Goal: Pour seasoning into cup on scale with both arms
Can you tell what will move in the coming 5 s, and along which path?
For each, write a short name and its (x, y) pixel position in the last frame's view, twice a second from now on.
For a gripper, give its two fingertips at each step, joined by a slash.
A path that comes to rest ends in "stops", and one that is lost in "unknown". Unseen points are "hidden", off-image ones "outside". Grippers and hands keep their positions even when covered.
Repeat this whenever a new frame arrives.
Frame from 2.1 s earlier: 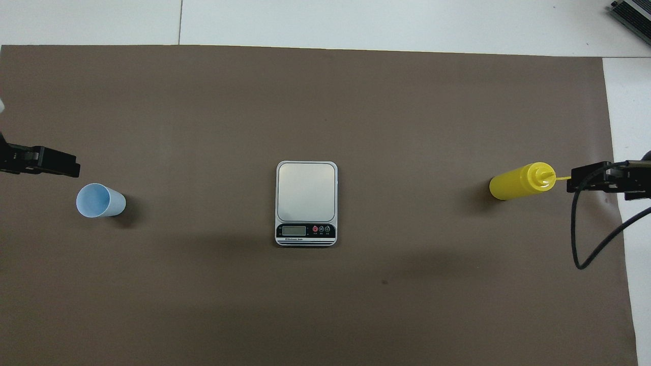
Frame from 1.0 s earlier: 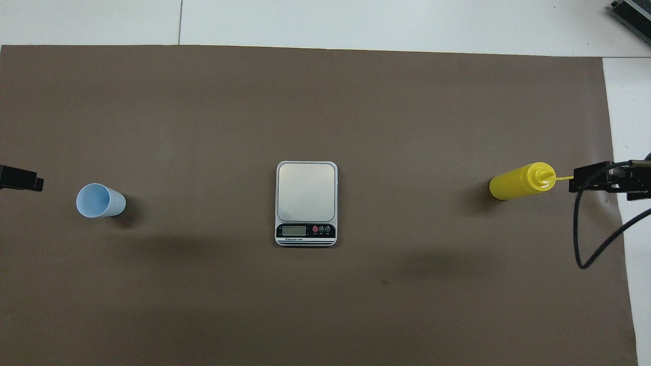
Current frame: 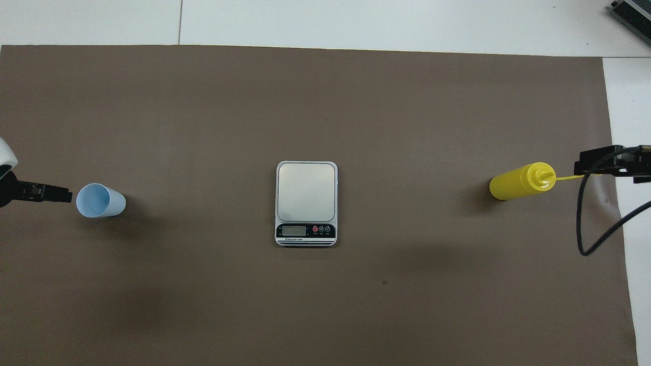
light blue cup: (101, 201) (101, 201) (101, 201) (101, 201) (101, 201) (101, 202) (102, 202) (103, 202) (103, 201) (103, 202) (120, 189)
robot's left gripper: (66, 196)/(24, 194) (75, 202)/(35, 200) (80, 204)/(40, 202) (87, 206)/(49, 203) (90, 207)/(56, 205) (88, 207)/(66, 206) (101, 206)/(83, 204) (97, 206)/(85, 205) (91, 203)/(85, 203) (89, 201)/(87, 201) (106, 188)/(104, 188)

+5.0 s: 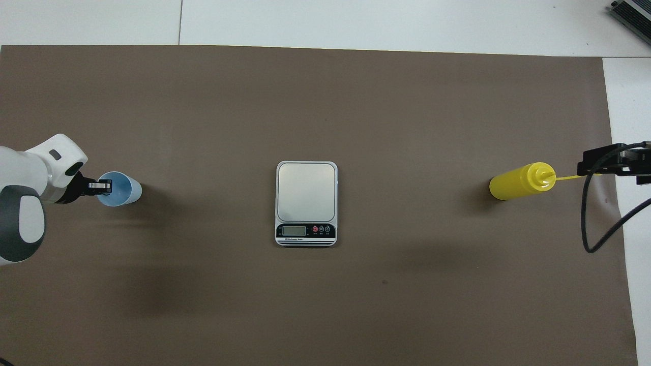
light blue cup: (119, 189) (164, 179) (216, 178) (255, 174) (281, 175) (297, 178) (301, 181) stops
robot's left gripper: (105, 189)/(103, 189) (151, 179)/(149, 179) (203, 181)/(201, 181) (245, 179)/(243, 180) (268, 179)/(267, 179) (291, 186)/(289, 187) (290, 186)/(289, 187) (292, 187)/(289, 189) (299, 187)/(283, 194) (295, 182)/(277, 189) (255, 165)/(234, 171)

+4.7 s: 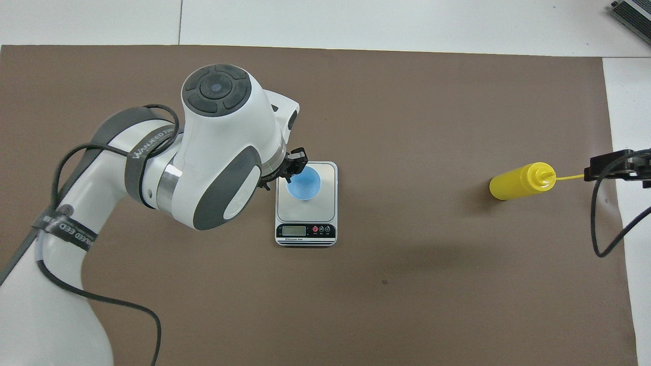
robot's left gripper: (287, 176)/(268, 183) (229, 160)/(206, 165) (136, 151)/(107, 153) (53, 158)/(14, 157) (87, 175)/(34, 174) (78, 177)/(24, 178) (65, 157)/(9, 158) (76, 153)/(19, 155) (73, 154)/(16, 156) stops
robot's right gripper: (646, 180)/(590, 174) (649, 167)/(595, 169) (650, 173)/(608, 185) (639, 177)/(606, 195) (617, 186)/(593, 210) (582, 181)/(562, 206) (548, 180)/(531, 206) (538, 178)/(523, 205) (528, 174)/(515, 204) (523, 163)/(509, 193) (521, 162)/(508, 189)

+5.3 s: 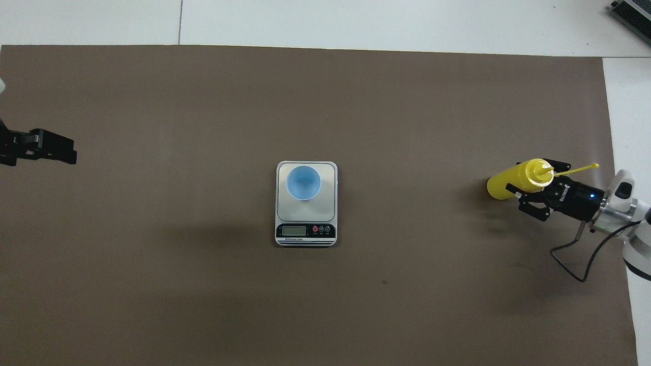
yellow squeeze bottle: (520, 179) (504, 167) (484, 150) (460, 151) (431, 156) (403, 164) (382, 170) (367, 174) (373, 178) (372, 179) (367, 177)
robot's right gripper: (514, 165)/(505, 184) (497, 152)/(489, 168) (473, 138)/(464, 154) (453, 141)/(444, 158) (419, 140)/(409, 158) (393, 152)/(386, 170) (374, 161)/(367, 180) (366, 162)/(359, 181) (369, 166)/(362, 184) (370, 165)/(366, 182) (362, 167)/(362, 184)

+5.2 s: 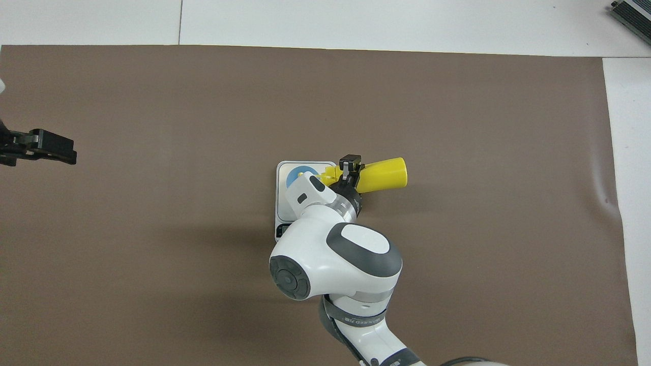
yellow squeeze bottle: (365, 176) (366, 172) (365, 171) (371, 167) (369, 169) (367, 174) (375, 170) (380, 165) (390, 158) (415, 149) (461, 149)
robot's right gripper: (360, 163)/(360, 179) (359, 157)/(361, 173) (357, 158)/(359, 173) (370, 149)/(368, 165) (368, 150)/(361, 165) (363, 161)/(355, 176) (375, 156)/(366, 171) (383, 152)/(372, 166) (388, 147)/(377, 162) (411, 137)/(401, 153) (454, 136)/(446, 152)

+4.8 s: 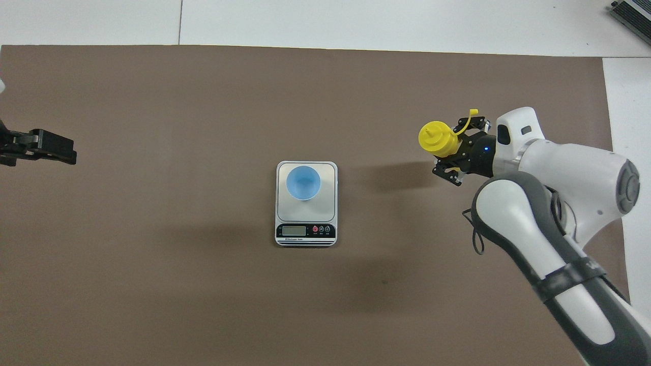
yellow squeeze bottle: (445, 147) (489, 154) (515, 165) (522, 173) (526, 171) (529, 173) stops
robot's right gripper: (438, 135)/(430, 151) (482, 143)/(475, 159) (505, 153)/(498, 169) (514, 161)/(507, 177) (527, 149)/(513, 182) (549, 152)/(535, 189) (589, 175)/(575, 210) (618, 185)/(602, 220) (648, 186)/(624, 221) (636, 173)/(598, 195) (634, 161)/(586, 166)

